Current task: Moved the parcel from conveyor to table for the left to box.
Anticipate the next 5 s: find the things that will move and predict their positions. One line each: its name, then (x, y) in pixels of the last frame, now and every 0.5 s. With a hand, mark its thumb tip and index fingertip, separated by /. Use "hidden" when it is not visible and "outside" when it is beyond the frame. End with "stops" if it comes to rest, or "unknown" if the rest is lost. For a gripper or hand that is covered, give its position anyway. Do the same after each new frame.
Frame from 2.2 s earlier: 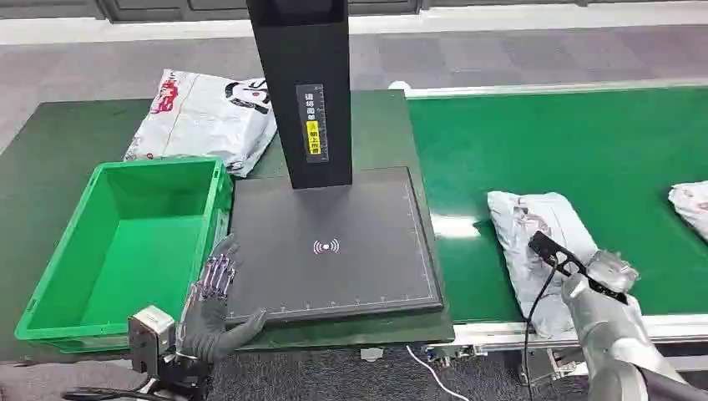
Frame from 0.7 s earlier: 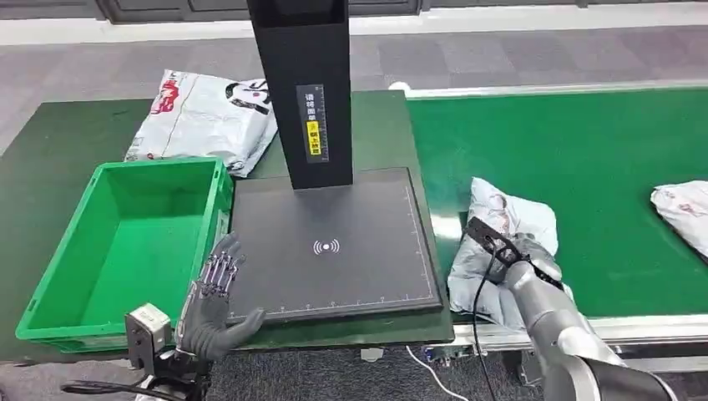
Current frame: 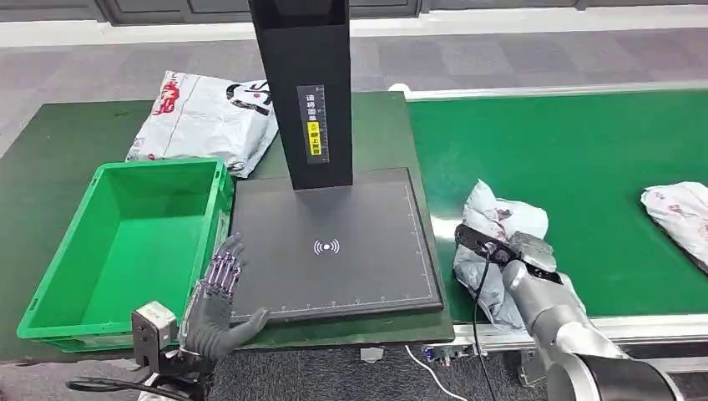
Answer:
white plastic parcel with red print: (507, 259) (491, 255) (464, 230) (425, 210) (366, 214) (351, 227) (336, 241) (330, 246) stops
white plastic parcel with red print: (689, 225) (687, 227) (685, 229) (682, 231) (677, 235) (674, 237) (671, 240) (667, 243) (663, 245) (658, 247) (654, 249)
left robot hand: (265, 312)/(242, 243) (263, 315)/(240, 244) (261, 321)/(237, 248) (262, 319)/(237, 246) (264, 308)/(240, 235) (268, 304)/(245, 232) (271, 300)/(249, 228) (267, 306)/(243, 235) (258, 308)/(223, 238) (250, 263)/(209, 191) (261, 223)/(229, 145)
right robot hand: (490, 246)/(511, 233) (480, 243)/(497, 227) (468, 227)/(482, 204) (440, 205)/(454, 178) (378, 196)/(393, 167) (351, 203)/(367, 176) (324, 211)/(341, 185) (337, 200)/(365, 147) (454, 203)/(555, 139) (531, 224)/(659, 171) (529, 229)/(637, 181)

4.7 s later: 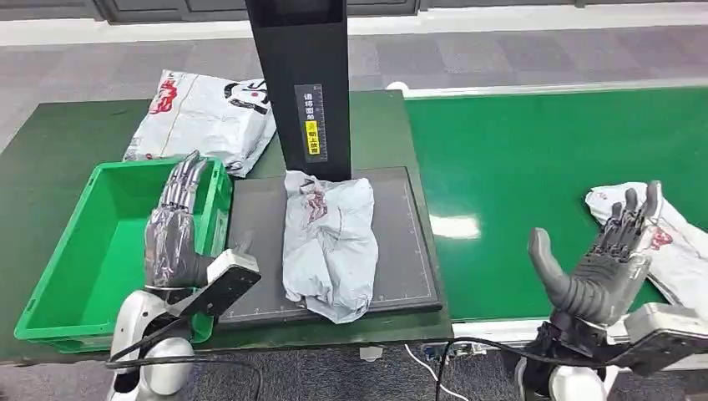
white plastic parcel with red print: (330, 246) (330, 246) (331, 246) (329, 248) (322, 244) (314, 241) (304, 229) (302, 217) (284, 199) (248, 218) (212, 236)
white plastic parcel with red print: (656, 248) (652, 249) (648, 250) (642, 252) (636, 252) (631, 253) (626, 254) (622, 253) (618, 253) (612, 252) (606, 251)
left robot hand: (248, 235)/(206, 161) (284, 231)/(269, 158) (358, 281)/(399, 240) (361, 296)/(393, 277) (354, 282)/(382, 265) (346, 267)/(371, 253) (340, 231)/(362, 215) (334, 206)/(357, 186) (313, 175)/(337, 144) (201, 88)/(194, 72) (88, 0)/(50, 0)
right robot hand: (538, 231)/(655, 184) (522, 228)/(623, 182) (510, 227)/(592, 190) (508, 231)/(588, 195) (506, 229)/(584, 193) (503, 226)/(580, 191) (504, 229)/(580, 193) (507, 234)/(582, 197) (514, 245)/(593, 206) (523, 253)/(606, 215) (532, 260)/(619, 224)

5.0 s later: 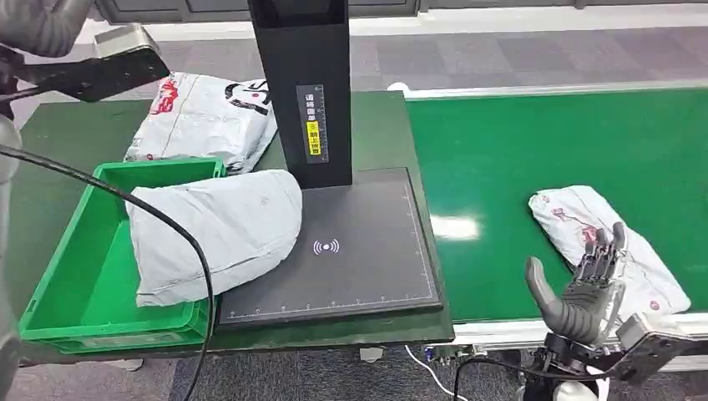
white plastic parcel with red print: (212, 236) (212, 236) (212, 236) (214, 236) (225, 243) (214, 243) (198, 231) (183, 219) (127, 179) (72, 138) (44, 141)
white plastic parcel with red print: (606, 251) (600, 251) (594, 251) (587, 251) (580, 251) (563, 251) (559, 251) (555, 250) (547, 251) (539, 252) (532, 253)
white plastic parcel with red print: hidden hidden (706, 191) (705, 192) (702, 195) (698, 204) (697, 205) (697, 206) (695, 209) (694, 212) (692, 215)
green plastic bin: (133, 253) (133, 253) (133, 253) (133, 253) (131, 254) (120, 261) (115, 261) (110, 260) (112, 259) stops
left robot hand: (88, 0)/(50, 0) (131, 72)/(124, 48) (174, 145)/(198, 97) (229, 207)/(262, 177) (252, 237)/(279, 213) (241, 244)/(254, 224) (221, 217)/(236, 196) (201, 191)/(218, 167) (139, 142)/(149, 115) (76, 93)/(79, 62) (45, 94)/(48, 64)
right robot hand: (532, 260)/(619, 224) (559, 257)/(611, 214) (587, 253)/(603, 203) (606, 254)/(597, 203) (584, 249)/(576, 200) (562, 249)/(553, 203) (565, 263)/(554, 214) (569, 276)/(555, 226) (583, 275)/(569, 223) (598, 273)/(583, 220) (605, 271)/(590, 217)

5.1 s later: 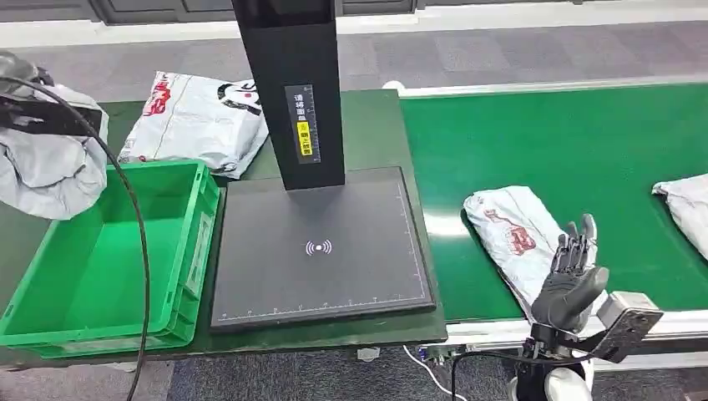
white plastic parcel with red print: (46, 154) (69, 202) (113, 241) stops
white plastic parcel with red print: (531, 253) (524, 254) (517, 254) (511, 255) (504, 255) (501, 255) (498, 256) (493, 257) (489, 256) (481, 259) (476, 267)
white plastic parcel with red print: (691, 215) (689, 218) (687, 222) (685, 224) (682, 226) (680, 230) (678, 233) (674, 234) (669, 237) (661, 238) (655, 241)
left robot hand: (49, 109)/(53, 80) (77, 141)/(88, 109) (75, 144)/(101, 100) (112, 114)/(108, 23) (153, 148)/(134, 79) (193, 209)/(174, 146) (212, 244)/(198, 179) (218, 250)/(206, 183) (231, 252)/(218, 182) (234, 249)/(225, 182) (235, 249)/(226, 183)
right robot hand: (604, 270)/(590, 216) (608, 275)/(593, 220) (618, 281)/(602, 224) (564, 266)/(600, 223) (515, 236)/(569, 181) (523, 184)/(566, 126) (532, 168)/(560, 120) (515, 187)/(538, 152) (464, 245)/(478, 220) (448, 263)/(458, 242) (446, 262)/(457, 242)

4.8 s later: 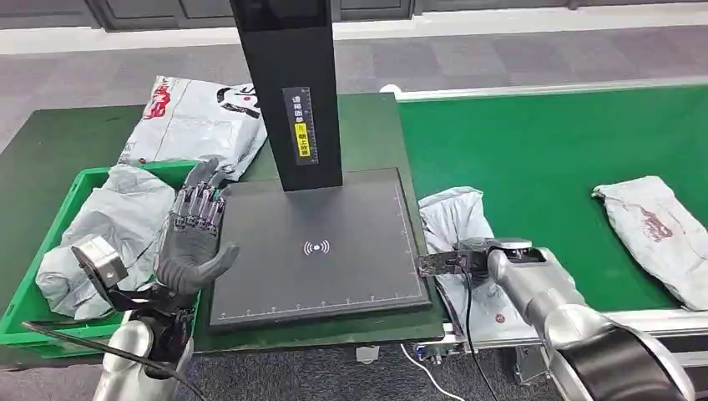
white plastic parcel with red print: (113, 243) (114, 241) (111, 241) (114, 239) (114, 239) (115, 239) (111, 242) (105, 250) (123, 243) (139, 234) (139, 232)
white plastic parcel with red print: (477, 263) (475, 274) (469, 278) (475, 280) (475, 280) (475, 280) (471, 281) (463, 286) (476, 292) (510, 302) (521, 308)
white plastic parcel with red print: (656, 240) (653, 243) (648, 241) (648, 245) (643, 246) (638, 246) (630, 246) (620, 247) (624, 257) (630, 263) (628, 263)
green plastic bin: (114, 258) (114, 258) (114, 258) (117, 255) (117, 255) (118, 254) (115, 258) (108, 267) (125, 260) (140, 249) (141, 246)
left robot hand: (236, 247)/(226, 182) (234, 253)/(226, 185) (209, 275)/(199, 210) (180, 291)/(163, 228) (180, 289)/(162, 226) (186, 277)/(169, 216) (205, 253)/(192, 196) (218, 238)/(210, 185) (218, 234)/(209, 182) (216, 244)/(207, 192) (210, 258)/(201, 205)
right robot hand: (446, 263)/(456, 243) (446, 260)/(459, 240) (444, 251)/(450, 227) (457, 202)/(438, 177) (464, 188)/(463, 145) (454, 199)/(465, 151) (429, 240)/(439, 206) (424, 258)/(427, 236) (443, 258)/(450, 237) (504, 276)/(512, 255) (526, 286)/(535, 265)

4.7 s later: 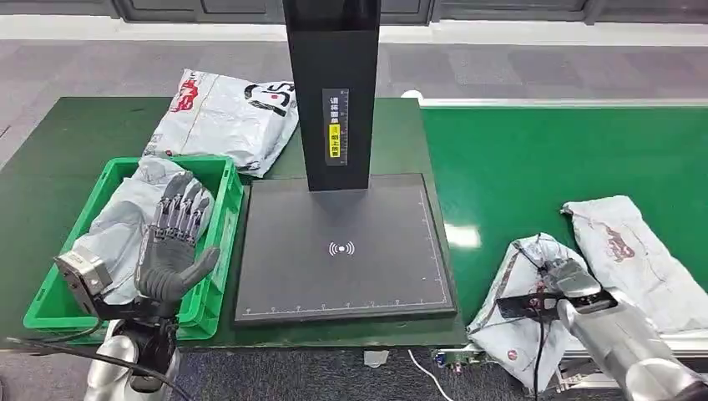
white plastic parcel with red print: (142, 231) (138, 232) (134, 233) (131, 234) (127, 234) stops
white plastic parcel with red print: (528, 309) (517, 307) (507, 305) (497, 304) (476, 255) (455, 207) (400, 218) (352, 232) (330, 259) (325, 263) (324, 263)
white plastic parcel with red print: (632, 264) (625, 262) (619, 261) (613, 259) (606, 258) (598, 256) (592, 256) (586, 256) (580, 256) (574, 256) (568, 256)
green plastic bin: (143, 246) (139, 247) (136, 247) (133, 248) (129, 249) stops
left robot hand: (215, 251)/(207, 199) (206, 263)/(197, 209) (198, 274)/(188, 218) (190, 286)/(178, 227) (182, 291)/(167, 232) (174, 297)/(155, 237) (190, 278)/(175, 220) (205, 263)/(193, 206) (214, 257)/(201, 201) stops
right robot hand: (537, 288)/(544, 267) (519, 285)/(528, 264) (502, 281)/(512, 262) (485, 278)/(496, 259) (478, 235)/(495, 217) (472, 193)/(493, 175) (415, 197)/(427, 176) (362, 205)/(370, 181) (330, 230)/(348, 207) (321, 231)/(343, 205) (325, 221)/(345, 195)

